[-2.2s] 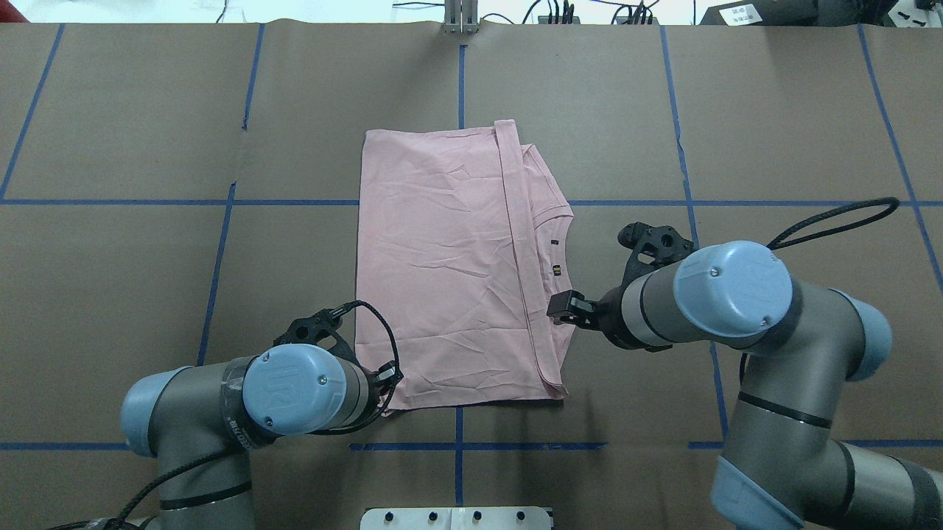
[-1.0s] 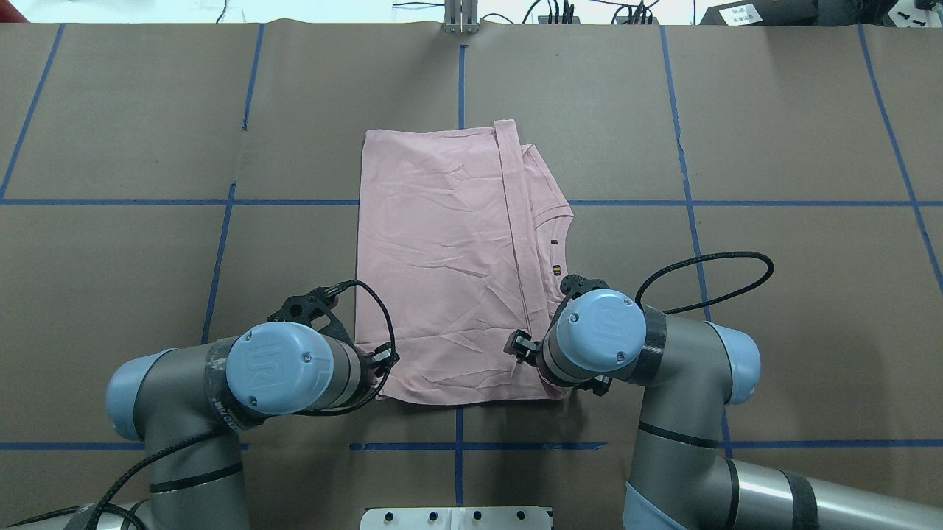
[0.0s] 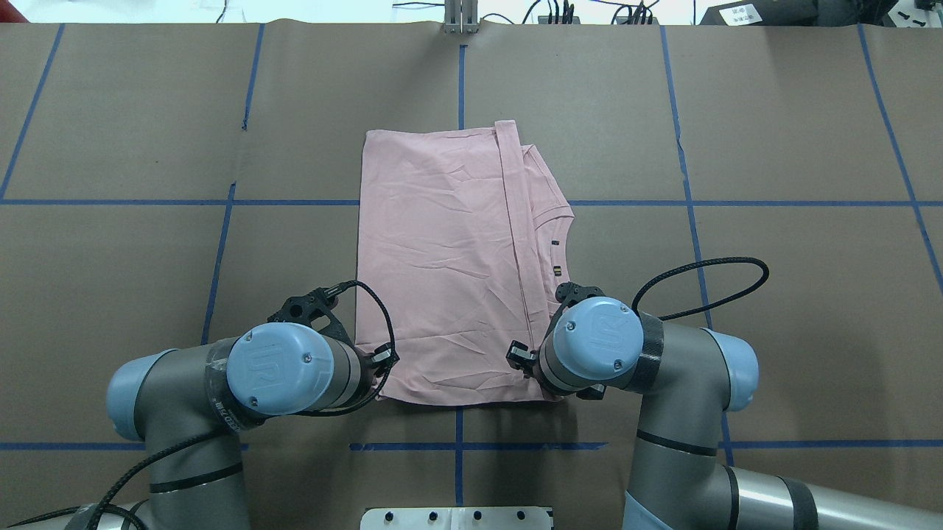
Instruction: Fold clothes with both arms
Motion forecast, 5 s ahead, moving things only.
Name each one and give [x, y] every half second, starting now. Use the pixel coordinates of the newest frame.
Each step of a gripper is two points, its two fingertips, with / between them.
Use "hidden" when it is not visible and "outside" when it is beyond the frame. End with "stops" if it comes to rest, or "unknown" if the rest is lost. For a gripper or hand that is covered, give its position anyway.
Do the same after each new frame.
pink shirt: [458, 266] [458, 266] [458, 266] [455, 295] [450, 315] [453, 288] [457, 273] [461, 241] [469, 225] stops
robot's left gripper: [370, 378]/[372, 377] [371, 380]/[372, 379] [373, 380]/[375, 379] [361, 414]/[363, 413] [353, 445]/[355, 444] [361, 337]/[363, 336] [363, 298]/[364, 297] [351, 177]/[354, 174] [313, 139]/[346, 121] [268, 136]/[317, 113] [77, 106]/[134, 101]
robot's right gripper: [528, 373]/[558, 386] [536, 375]/[544, 379] [536, 374]/[538, 375] [532, 403]/[534, 404] [532, 406]/[535, 407] [527, 327]/[529, 328] [522, 277]/[524, 278] [516, 187]/[518, 189] [528, 127]/[557, 145] [570, 83]/[615, 107] [768, 54]/[825, 64]

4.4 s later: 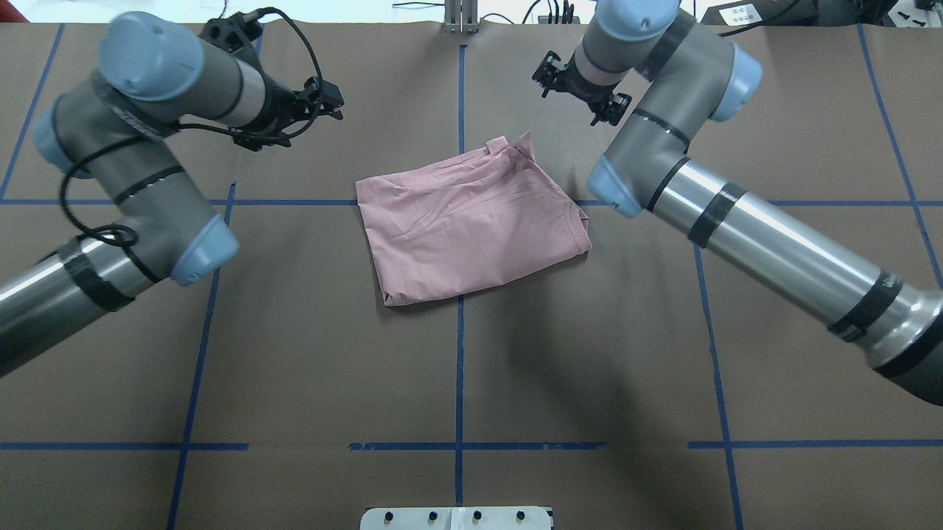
robot's left gripper: [291, 140]/[338, 115] [142, 116]/[196, 104] outside outside outside outside outside outside outside outside outside
robot's right gripper: [547, 96]/[591, 121] [699, 58]/[752, 74] [916, 94]/outside outside outside outside outside stops

